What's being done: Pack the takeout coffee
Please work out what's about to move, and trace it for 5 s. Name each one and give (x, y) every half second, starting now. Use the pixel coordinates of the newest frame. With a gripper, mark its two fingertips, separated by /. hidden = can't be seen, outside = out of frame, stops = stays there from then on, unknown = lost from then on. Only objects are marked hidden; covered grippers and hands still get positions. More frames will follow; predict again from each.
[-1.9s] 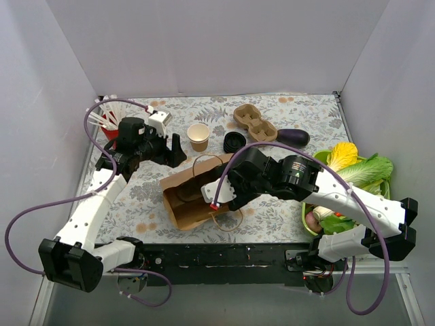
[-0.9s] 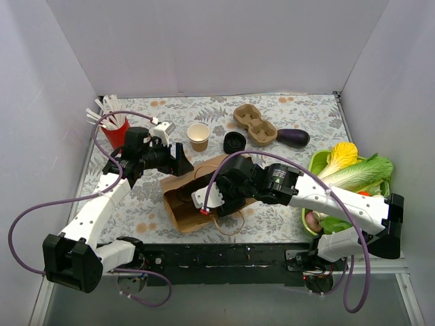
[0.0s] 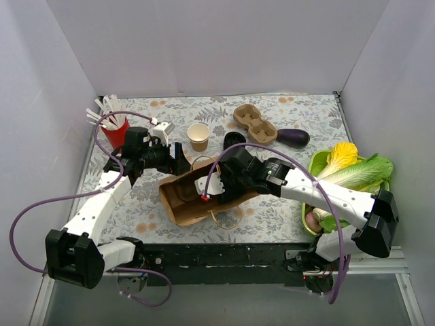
brown paper bag: (205, 190) (205, 188) (206, 186) (204, 180) (202, 177) stops
robot's left gripper: (178, 163)/(193, 167) (177, 163)/(192, 167) (179, 165)/(192, 169) (177, 165)/(190, 169) (174, 164)/(188, 168) (170, 160)/(185, 164) (170, 160)/(185, 164) (172, 161)/(186, 166) (172, 162)/(186, 166) (171, 157)/(185, 162) (169, 151)/(184, 158)
robot's right gripper: (227, 186)/(221, 167) (224, 188)/(218, 170) (225, 186)/(219, 167) (223, 182)/(216, 164) (222, 180)/(214, 163) (222, 178)/(214, 162) (223, 179)/(215, 162) (225, 182)/(215, 161) (223, 181)/(213, 160) (220, 179)/(211, 158) (215, 167)/(209, 152)

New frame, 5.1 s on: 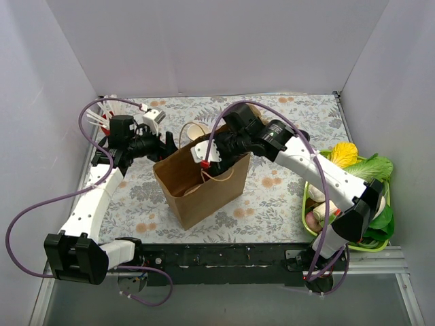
robot's left gripper: (169, 148)/(184, 155) (147, 112)/(168, 119) (86, 103)/(109, 101) (106, 103)/(120, 102) (120, 101)/(132, 101) (54, 97)/(69, 94) (77, 123)/(89, 119) (85, 125)/(95, 121) (94, 120)/(96, 119) (91, 114)/(92, 113) (88, 110)/(90, 110)
robot's right gripper: (214, 163)/(208, 147) (208, 116)/(211, 102) (237, 96)/(251, 81) (233, 114)/(246, 99) (233, 113)/(246, 98) (229, 117)/(241, 103) (226, 121)/(236, 108) (226, 124)/(235, 111) stops

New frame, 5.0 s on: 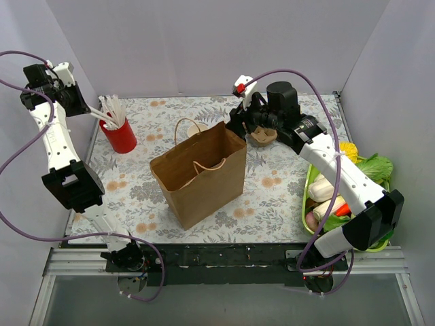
white wrapped straw: (106, 117) (107, 120) (109, 122) (109, 122) (108, 122) (108, 122) (108, 122) (107, 121) (106, 121) (100, 111) (72, 79)
robot's left gripper: (89, 110)/(90, 110) (90, 112)/(92, 111) (90, 120)/(100, 117) (87, 121)/(96, 119) (88, 120)/(94, 119) (90, 120)/(94, 119) (91, 120)/(95, 119) (93, 121)/(97, 120) (93, 120)/(94, 120) (78, 99)/(80, 98) (59, 80)/(61, 80)
robot's right gripper: (226, 125)/(235, 112) (225, 125)/(234, 112) (225, 128)/(235, 116) (226, 128)/(235, 115) (225, 128)/(235, 116) (226, 127)/(235, 115) (225, 127)/(235, 115) (225, 127)/(235, 115) (225, 126)/(235, 114) (224, 124)/(234, 111) (226, 116)/(236, 103)

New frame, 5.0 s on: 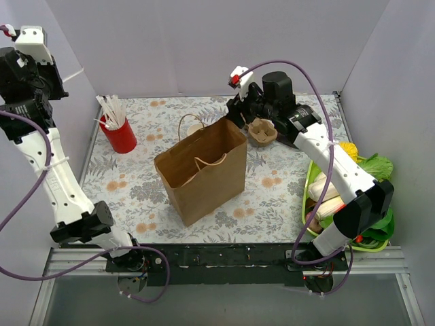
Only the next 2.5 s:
white wrapped straw: (71, 77) (156, 74) (174, 112) hidden hidden hidden
robot's left gripper: (59, 79)/(61, 79) (118, 87)/(119, 88) (140, 126)/(140, 127) (148, 142)/(148, 142) (141, 124)/(146, 134) (98, 58)/(116, 57)
robot's right gripper: (226, 115)/(236, 102) (230, 101)/(242, 90) (245, 95)/(259, 86) (246, 96)/(260, 86) (247, 98)/(261, 86) (266, 58)/(294, 48)

